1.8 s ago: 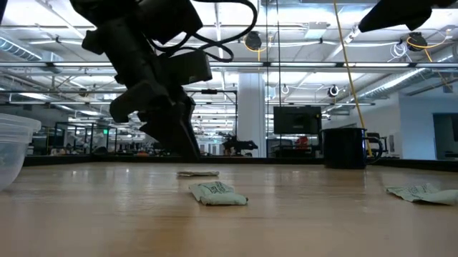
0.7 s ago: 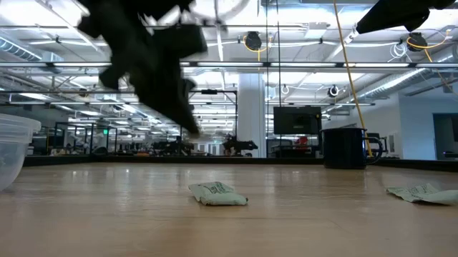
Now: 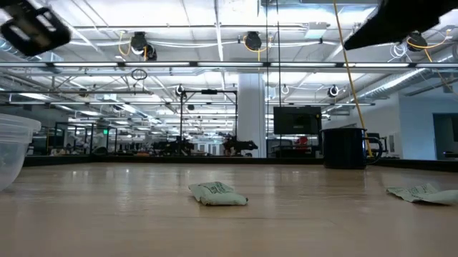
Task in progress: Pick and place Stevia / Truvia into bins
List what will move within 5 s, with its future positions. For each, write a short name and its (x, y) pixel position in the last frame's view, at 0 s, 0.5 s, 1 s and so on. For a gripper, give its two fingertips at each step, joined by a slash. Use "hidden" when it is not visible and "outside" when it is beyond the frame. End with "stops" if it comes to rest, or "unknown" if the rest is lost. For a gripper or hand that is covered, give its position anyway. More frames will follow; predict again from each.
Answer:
green sweetener packet: (217, 194) (217, 194) (217, 194) (217, 194) (217, 194) (220, 194) (230, 189) (242, 177) (220, 133) (11, 54) hidden
robot's left gripper: outside outside outside (42, 67)/(25, 53) (171, 104)/(165, 97) (216, 146)/(206, 141) (224, 185)/(215, 186) (229, 187)/(229, 188) (222, 130)/(222, 130) outside outside
robot's right gripper: (348, 44)/(347, 46) (304, 29)/(303, 31) (296, 41)/(294, 43) (287, 49)/(280, 55) (305, 64)/(297, 73) (342, 49)/(327, 63) (342, 49)/(327, 62) (342, 50)/(325, 61) (328, 57)/(314, 66) (329, 59)/(316, 68) (321, 95)/(303, 103)

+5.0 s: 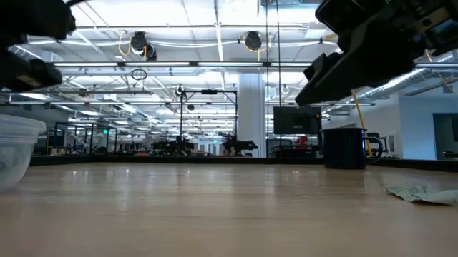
robot's left gripper: outside outside outside (77, 60)/(72, 56) (125, 74)/(123, 72) (179, 72)/(179, 71) (190, 76)/(191, 76) (193, 77)/(194, 77) (194, 76)/(194, 76) (189, 78)/(189, 78) (176, 56)/(176, 55)
robot's right gripper: (318, 93)/(301, 101) (366, 124)/(340, 132) (437, 163)/(397, 169) (433, 205)/(399, 202) (413, 193)/(411, 193) (431, 72)/(431, 73) outside outside outside (400, 23)/(391, 31) outside

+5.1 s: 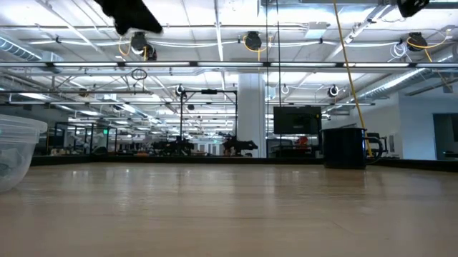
robot's left gripper: (163, 36)/(163, 34) (107, 7)/(106, 4) (105, 23)/(103, 20) (116, 51)/(115, 49) (116, 60)/(115, 57) (115, 72)/(114, 70) (119, 71)/(118, 69) stops
robot's right gripper: outside outside outside/(400, 1) (380, 16)/(375, 21) (372, 38)/(368, 42) (374, 46)/(368, 49) (381, 59)/(374, 62) (378, 41)/(371, 46) stops

